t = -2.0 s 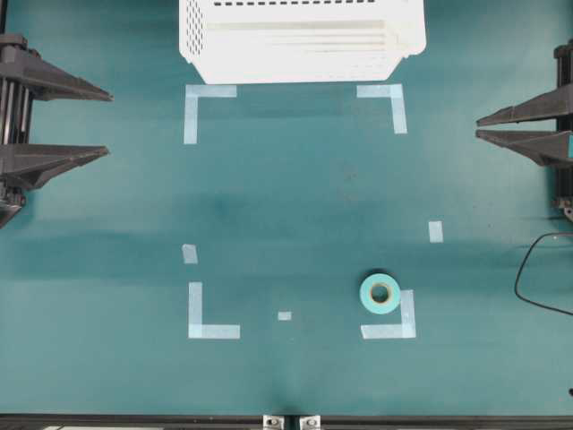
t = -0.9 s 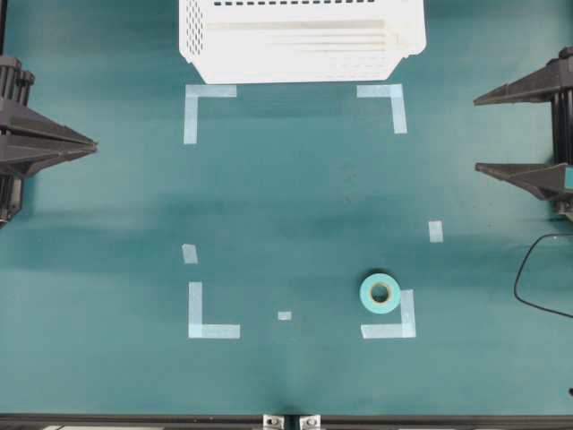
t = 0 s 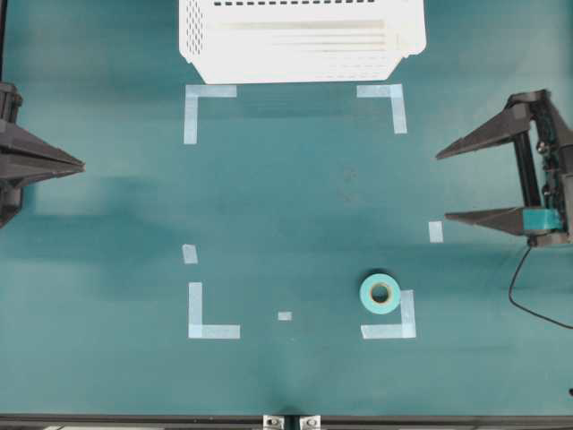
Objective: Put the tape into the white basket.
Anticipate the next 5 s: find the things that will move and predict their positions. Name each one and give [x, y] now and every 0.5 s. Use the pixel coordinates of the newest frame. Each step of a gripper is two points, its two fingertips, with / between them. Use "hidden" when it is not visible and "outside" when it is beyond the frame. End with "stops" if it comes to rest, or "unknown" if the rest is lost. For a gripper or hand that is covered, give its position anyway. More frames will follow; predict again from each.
robot's right gripper: [458, 224]/[444, 153] [439, 253]/[422, 186] [421, 272]/[405, 209] [417, 288]/[399, 226] [412, 313]/[393, 254] [407, 317]/[389, 259] [399, 319]/[381, 261] [396, 319]/[380, 262] [391, 320]/[375, 264] [389, 320]/[374, 264] [387, 311]/[377, 272]

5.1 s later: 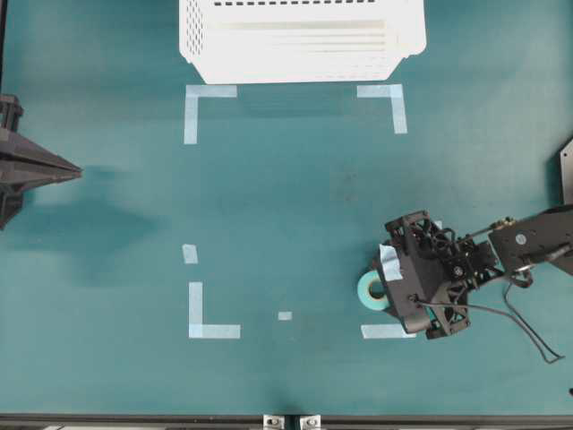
teal tape roll: [378, 290] [384, 292] [387, 283] [386, 258] [380, 215] [370, 146] [371, 83] [373, 30] [368, 4] [361, 0] [338, 47]
robot's right gripper: [387, 311]/[376, 272] [388, 317]/[376, 276] [404, 317]/[390, 272] [408, 299]/[395, 253] [385, 240]/[379, 194] [375, 166]/[377, 120] [370, 109]/[379, 63] [370, 44]/outside [358, 17]/outside [355, 17]/outside [352, 24]/outside

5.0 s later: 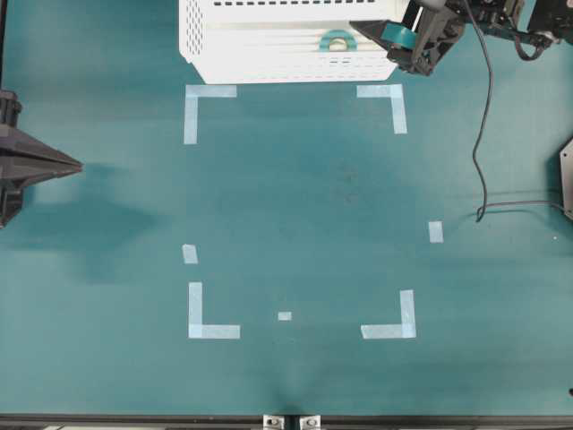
robot's right gripper: [352, 24]/outside [353, 57]/outside [370, 152]/[372, 85] [390, 173]/[389, 106] [448, 172]/[447, 103] [497, 175]/[496, 106] [501, 180]/[500, 114] [501, 190]/[499, 129] stops

